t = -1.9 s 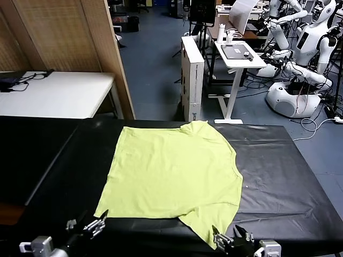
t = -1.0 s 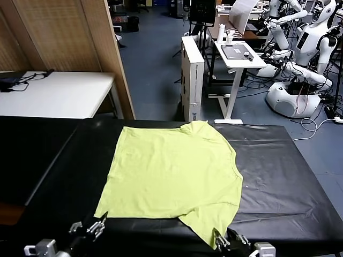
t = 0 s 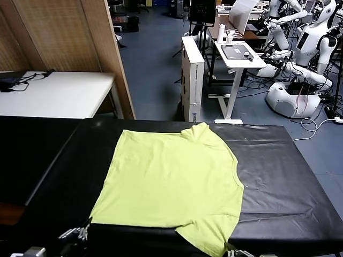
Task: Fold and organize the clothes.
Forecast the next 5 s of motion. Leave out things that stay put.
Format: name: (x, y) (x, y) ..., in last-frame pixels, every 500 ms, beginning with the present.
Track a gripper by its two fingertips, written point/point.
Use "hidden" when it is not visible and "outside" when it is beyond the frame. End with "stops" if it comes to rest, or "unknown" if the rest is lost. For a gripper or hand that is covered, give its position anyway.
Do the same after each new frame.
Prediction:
lime green T-shirt: (173, 183) (173, 179) (174, 167) (173, 163) (173, 162) (173, 161) (173, 161) (173, 161) (173, 161) (173, 161) (173, 166)
robot's left gripper: (93, 217)/(96, 217) (100, 200)/(102, 200) (97, 178)/(99, 178) (101, 172)/(103, 172) (106, 169)/(108, 169) (108, 169)/(110, 168) (99, 169)/(117, 167) (95, 176)/(116, 174) (98, 185)/(117, 183) (105, 186)/(114, 185) (108, 185)/(110, 185)
robot's right gripper: (222, 234)/(220, 234) (224, 200)/(222, 200) (223, 184)/(221, 184) (223, 168)/(222, 168) (222, 162)/(221, 162) (222, 161)/(220, 161) (233, 163)/(216, 163) (243, 180)/(222, 184) (242, 190)/(221, 194) (233, 191)/(229, 192) (236, 200)/(234, 200)

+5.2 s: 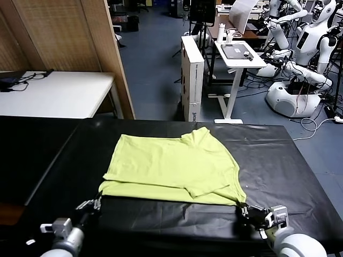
lime green T-shirt: (173, 169) (169, 179) stops
robot's left gripper: (105, 189)/(107, 189) (96, 204)/(99, 205) (80, 211)/(104, 211) (79, 190)/(103, 190) (98, 160)/(117, 159) (108, 146)/(125, 145) (108, 138)/(125, 137) (113, 144)/(130, 143) (114, 145)/(131, 144) (120, 142)/(126, 142) (122, 144)/(124, 144)
robot's right gripper: (235, 204)/(233, 204) (234, 214)/(232, 215) (247, 211)/(223, 217) (244, 174)/(223, 179) (233, 146)/(214, 149) (218, 140)/(201, 143) (219, 139)/(202, 142) (218, 140)/(202, 143) (216, 142)/(204, 144) (213, 143)/(206, 144) (210, 137)/(208, 138)

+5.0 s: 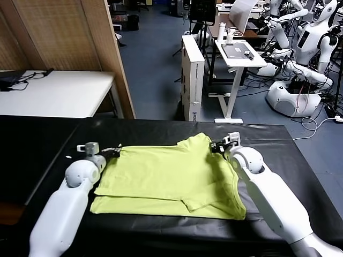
lime green T-shirt: (169, 180) (169, 179) (170, 183) (170, 189) stops
robot's left gripper: (122, 144)/(124, 144) (119, 143)/(121, 143) (110, 153)/(112, 154) (118, 169)/(120, 169) (111, 173)/(113, 173) (111, 184)/(113, 184) (96, 184)/(117, 185) (93, 170)/(114, 170) (98, 172)/(118, 171) (107, 175)/(116, 174) (107, 171)/(109, 171)
robot's right gripper: (210, 137)/(208, 138) (211, 136)/(209, 137) (217, 148)/(216, 148) (222, 171)/(220, 171) (223, 186)/(221, 186) (222, 193)/(220, 194) (231, 184)/(213, 193) (242, 165)/(222, 168) (240, 166)/(221, 167) (235, 167)/(223, 168) (230, 166)/(228, 166)

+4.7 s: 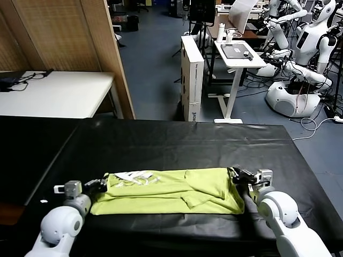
lime green T-shirt: (168, 192) (168, 189) (167, 188) (167, 188) (167, 188) (167, 188) (167, 188) (167, 188) (160, 189) (148, 189) (148, 189)
robot's left gripper: (109, 174)/(111, 174) (108, 170)/(111, 170) (90, 169)/(109, 168) (95, 178)/(110, 175) (90, 184)/(104, 180) (97, 189)/(111, 185) (103, 189)/(116, 186) (106, 189)/(119, 185) (112, 188)/(113, 187) (83, 185)/(86, 185) (111, 174)/(113, 174)
robot's right gripper: (230, 166)/(227, 166) (229, 164)/(225, 164) (245, 151)/(224, 155) (247, 158)/(226, 163) (247, 161)/(226, 166) (246, 163)/(225, 167) (245, 163)/(224, 167) (244, 163)/(223, 168) (244, 163)/(222, 168) (246, 165)/(224, 170) (250, 170)/(228, 173)

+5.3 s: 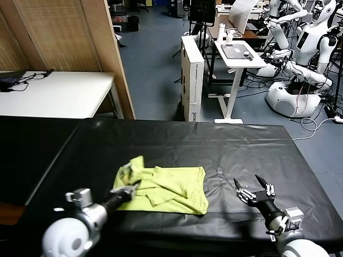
lime green T-shirt: (160, 188) (168, 190) (170, 190) stops
robot's left gripper: (142, 181)/(144, 181) (180, 187)/(182, 187) (187, 184)/(190, 184) (189, 185)/(198, 185) (185, 183)/(202, 181) (146, 173)/(164, 172) (140, 175)/(158, 174) (139, 176)/(158, 176) (134, 173)/(153, 173) (131, 175)/(150, 173) (133, 182)/(151, 178)
robot's right gripper: (253, 175)/(231, 178) (252, 178)/(229, 181) (251, 179)/(229, 182) (248, 180)/(226, 184) (235, 180)/(214, 186) (212, 184)/(193, 198) (201, 201)/(184, 218) (194, 207)/(193, 208) (206, 203)/(199, 209) (223, 189)/(202, 199) (226, 183)/(204, 192)

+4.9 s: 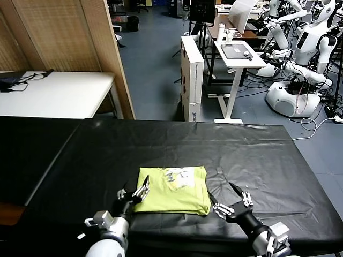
lime green T-shirt: (172, 191) (172, 190) (172, 190) (172, 190) (134, 182) (111, 177) (145, 180) (161, 184) (163, 185) (172, 184) (190, 182)
robot's left gripper: (133, 180)/(151, 176) (135, 184)/(152, 180) (137, 187)/(152, 183) (144, 183)/(146, 182) (113, 171)/(115, 170) (79, 155)/(82, 155) (169, 173)/(171, 173) (181, 173)/(197, 175) (150, 157)/(171, 163) (138, 156)/(158, 161) (129, 156)/(150, 160)
robot's right gripper: (226, 183)/(204, 192) (227, 182)/(205, 191) (228, 182)/(206, 191) (229, 181)/(207, 190) (229, 182)/(207, 190) (228, 184)/(207, 191) (227, 187)/(206, 194) (217, 190)/(197, 195) (198, 188)/(179, 190) (187, 191)/(186, 191) (222, 180)/(220, 180)

